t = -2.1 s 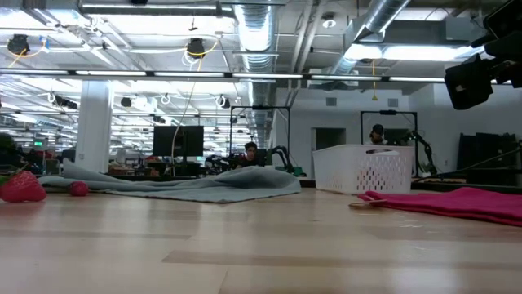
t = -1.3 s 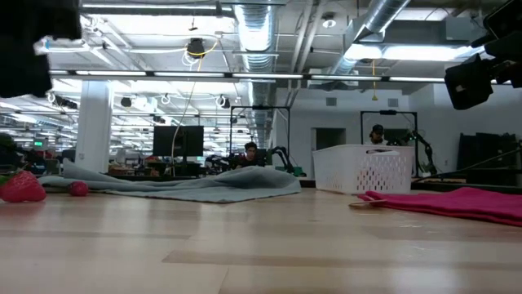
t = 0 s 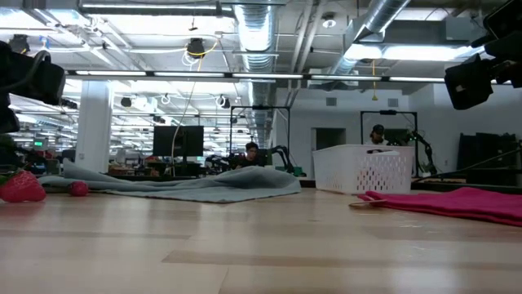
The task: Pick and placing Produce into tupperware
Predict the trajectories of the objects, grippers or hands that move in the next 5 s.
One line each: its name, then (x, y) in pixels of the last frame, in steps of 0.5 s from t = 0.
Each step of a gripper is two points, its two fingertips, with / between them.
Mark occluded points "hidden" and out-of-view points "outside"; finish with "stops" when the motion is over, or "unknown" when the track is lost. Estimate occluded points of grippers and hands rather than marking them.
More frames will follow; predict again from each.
red strawberry: (21, 187) (21, 187) (55, 169) (155, 106) (229, 65) (294, 34) (358, 2) (329, 57) (331, 96) (346, 129) hidden
robot's left gripper: outside outside (4, 178)/(4, 178) (136, 103)/(136, 103) (217, 65)/(217, 65) (319, 63)/(319, 63) (348, 4)/(348, 4) (321, 64)/(321, 64) (335, 97)/(335, 97) (347, 132)/(350, 131) (325, 141)/(333, 138)

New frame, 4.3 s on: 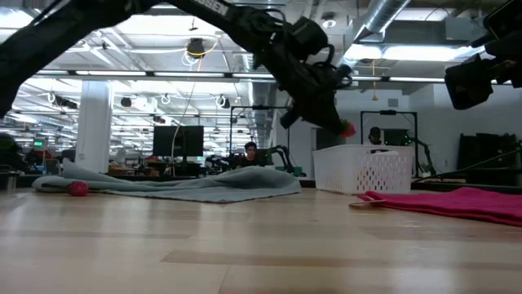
robot's left gripper: (341, 131)/(341, 131) (338, 135)/(347, 130) (314, 145)/(319, 142) (379, 49)/(384, 37) (254, 29)/(253, 14) (160, 84)/(160, 77) (113, 143)/(112, 143) (102, 176)/(101, 177) (105, 181)/(104, 182) (103, 196)/(101, 199) (107, 195)/(107, 195)

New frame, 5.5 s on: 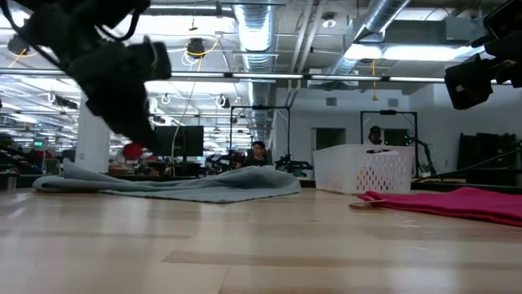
small red berry: (132, 152) (184, 93) (226, 46) (228, 30) (224, 42) (223, 61) (251, 69) (289, 81) (305, 103) (321, 125) (335, 141)
robot's left gripper: (160, 155)/(160, 155) (221, 84)/(221, 84) (244, 33)/(244, 33) (242, 5)/(242, 5) (236, 34)/(236, 34) (225, 55)/(225, 55) (258, 58)/(258, 58) (299, 77)/(299, 77) (320, 100)/(320, 100) (340, 123)/(340, 123) (346, 138)/(346, 138)

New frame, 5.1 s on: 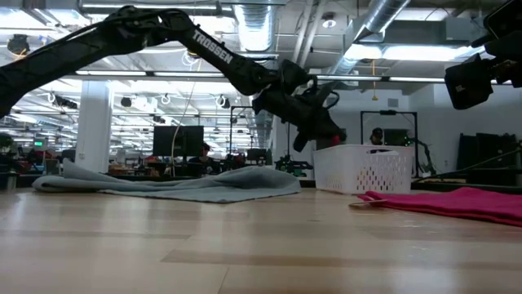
robot's left gripper: (345, 138)/(345, 138) (344, 145)/(344, 145) (344, 147)/(347, 144) (346, 86)/(350, 81) outside outside outside outside (55, 58)/(31, 38) outside outside

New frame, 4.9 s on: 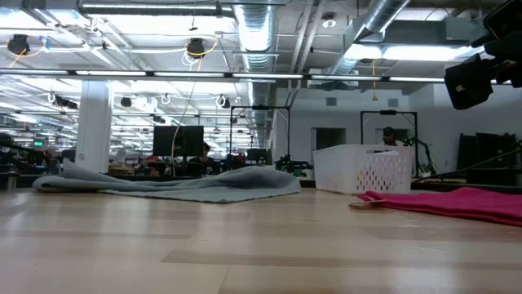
red cherry with stem: hidden hidden (100, 220) (105, 218) (110, 217) (98, 215) (62, 213) (26, 211) stops
robot's left gripper: outside outside outside (49, 176)/(10, 178) (106, 192)/(82, 194) (125, 206)/(101, 210) (140, 200)/(120, 204) (98, 212)/(70, 218) (86, 143)/(52, 138) (7, 160)/outside (38, 150)/outside

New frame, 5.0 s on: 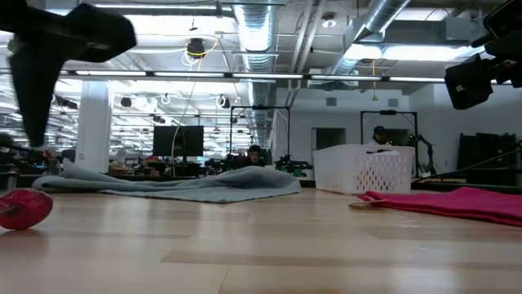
red cherry with stem: (24, 209) (24, 209) (23, 209) (21, 209) (17, 209) (31, 198) (150, 147) (204, 117) (252, 89) (291, 64) (315, 49)
robot's left gripper: (38, 150)/outside (47, 145)/outside (66, 181)/(2, 194) (43, 194)/outside (58, 219)/outside (45, 225)/(27, 229) (173, 146)/(159, 151) (226, 108)/(218, 106) (258, 114)/(254, 111) (299, 91)/(298, 86) (329, 44)/(331, 38)
robot's right gripper: (490, 51)/(448, 75) (490, 51)/(447, 75) (490, 51)/(447, 75) (490, 51)/(447, 75) (490, 51)/(448, 75) (490, 51)/(448, 75) (490, 51)/(448, 75) (490, 51)/(447, 75) (487, 18)/(444, 48) outside (427, 44)/(416, 69)

